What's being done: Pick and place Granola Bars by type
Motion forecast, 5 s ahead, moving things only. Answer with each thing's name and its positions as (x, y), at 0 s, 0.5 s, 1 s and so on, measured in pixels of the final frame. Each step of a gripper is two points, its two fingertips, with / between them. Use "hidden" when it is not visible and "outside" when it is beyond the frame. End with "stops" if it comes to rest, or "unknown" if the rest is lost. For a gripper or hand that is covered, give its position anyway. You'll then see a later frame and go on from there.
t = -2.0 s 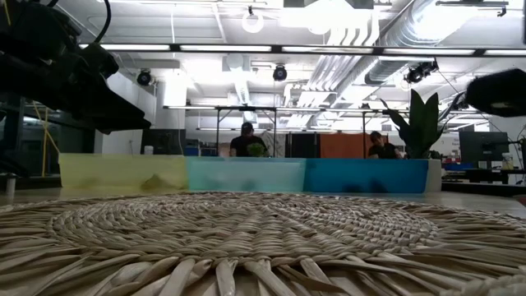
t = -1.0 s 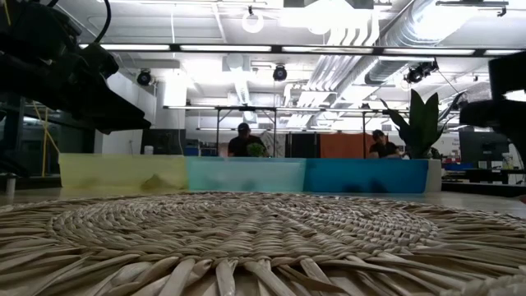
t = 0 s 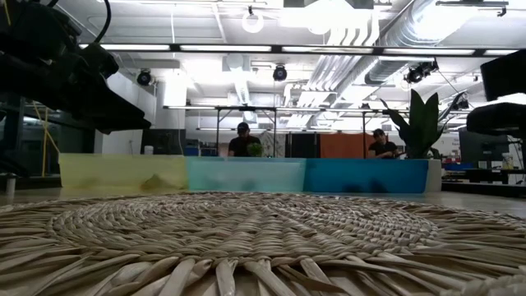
granola bar in red and white wrapper: hidden (450, 140) hidden hidden hidden hidden (271, 8) (257, 97) (272, 151) (268, 167) (268, 182)
robot's right gripper: outside (426, 139)/(417, 140) outside/(294, 2) outside outside outside outside (247, 88)/(252, 91) (260, 143)/(266, 146) (260, 150)/(267, 154) (247, 137)/(259, 146)

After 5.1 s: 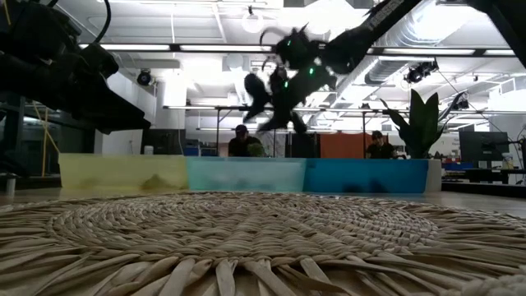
robot's right gripper: (243, 123)/(255, 132) (265, 5)/(271, 17) outside outside outside outside outside outside outside outside outside

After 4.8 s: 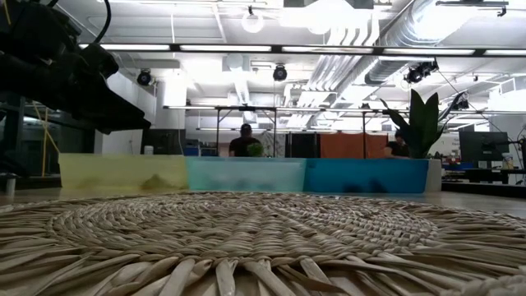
granola bar in silvery wrapper: hidden hidden hidden hidden hidden hidden hidden (222, 51) (242, 133) (253, 156) (251, 163)
robot's right gripper: outside outside outside outside outside outside outside (210, 46)/(216, 50) (251, 152)/(257, 155) (251, 154)/(257, 157) (245, 150)/(255, 156)

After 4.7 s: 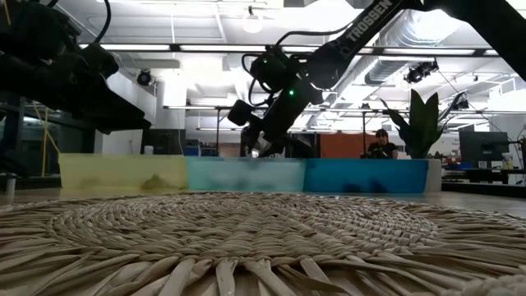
granola bar in silvery wrapper: (253, 156) (250, 167) (247, 178) (246, 183) stops
robot's right gripper: (249, 154)/(256, 157) (235, 128)/(246, 135) (236, 23)/(238, 29) outside outside outside (431, 15)/(431, 15) (425, 34)/(425, 34) (419, 66)/(419, 66) (412, 90)/(412, 90) (408, 101)/(408, 101)

